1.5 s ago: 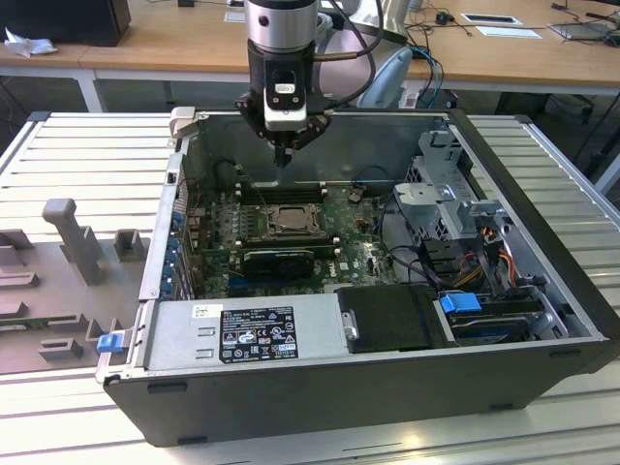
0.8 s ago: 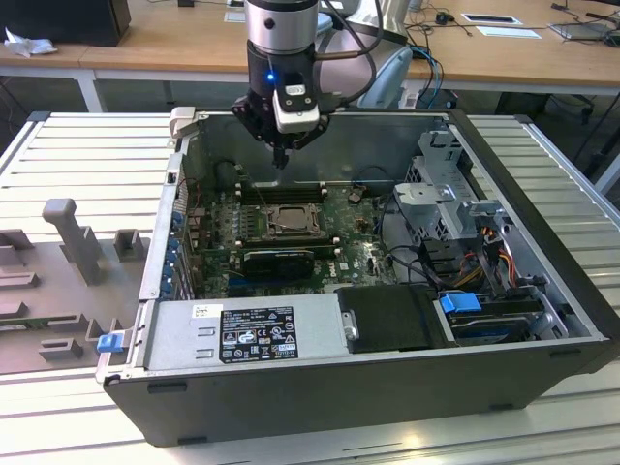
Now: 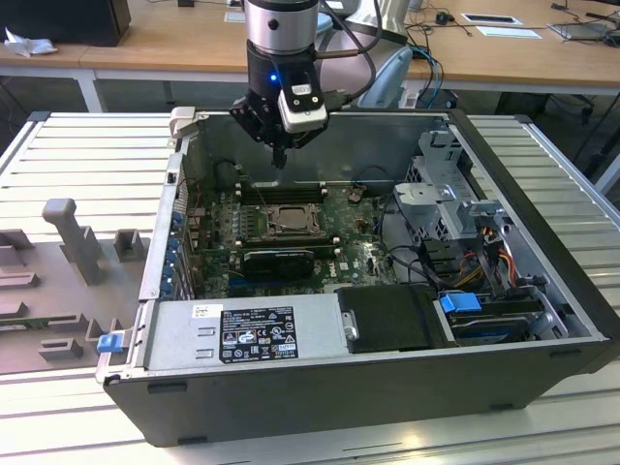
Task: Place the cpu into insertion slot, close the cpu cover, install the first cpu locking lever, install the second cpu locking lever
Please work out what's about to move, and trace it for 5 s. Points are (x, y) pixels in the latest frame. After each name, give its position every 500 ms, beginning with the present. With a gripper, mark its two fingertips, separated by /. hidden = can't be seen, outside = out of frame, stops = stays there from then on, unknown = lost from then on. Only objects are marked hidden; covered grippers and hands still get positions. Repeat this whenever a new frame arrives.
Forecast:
gripper: (280, 167)/(280, 166) (279, 167)/(278, 167) (277, 168)/(277, 168) (270, 171)/(269, 171) (267, 178)/(267, 178) (266, 184)/(265, 184) (257, 186)/(257, 186) (252, 192)/(252, 192) (247, 194)/(247, 194) (242, 191)/(242, 191) (242, 185)/(241, 185)

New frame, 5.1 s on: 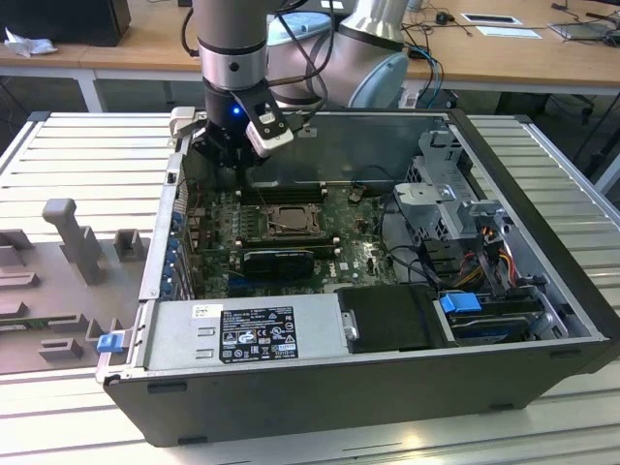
metal cpu locking lever: (258, 191) (260, 191) (262, 190) (264, 190) (266, 190) (267, 190) (273, 192) (280, 194) (286, 196) stops
gripper: (242, 184)/(241, 184) (249, 183)/(248, 183) (253, 183)/(252, 183) (256, 183)/(256, 183) (260, 183)/(259, 183) (263, 183)/(262, 183) (265, 183)/(264, 183) (267, 183)/(266, 183) (271, 184)/(271, 184) stops

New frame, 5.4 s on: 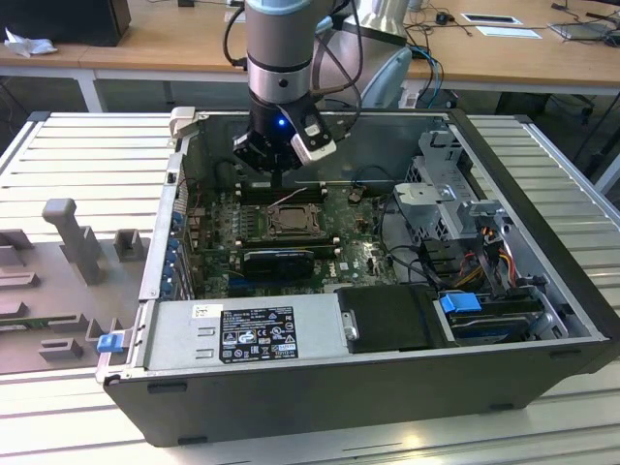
gripper: (278, 188)/(277, 188) (280, 190)/(280, 190) (281, 190)/(281, 190) (282, 191)/(282, 191) (287, 192)/(287, 193) (291, 192)/(290, 192) (293, 193)/(293, 193) (297, 195)/(296, 196) (301, 198)/(300, 198) stops

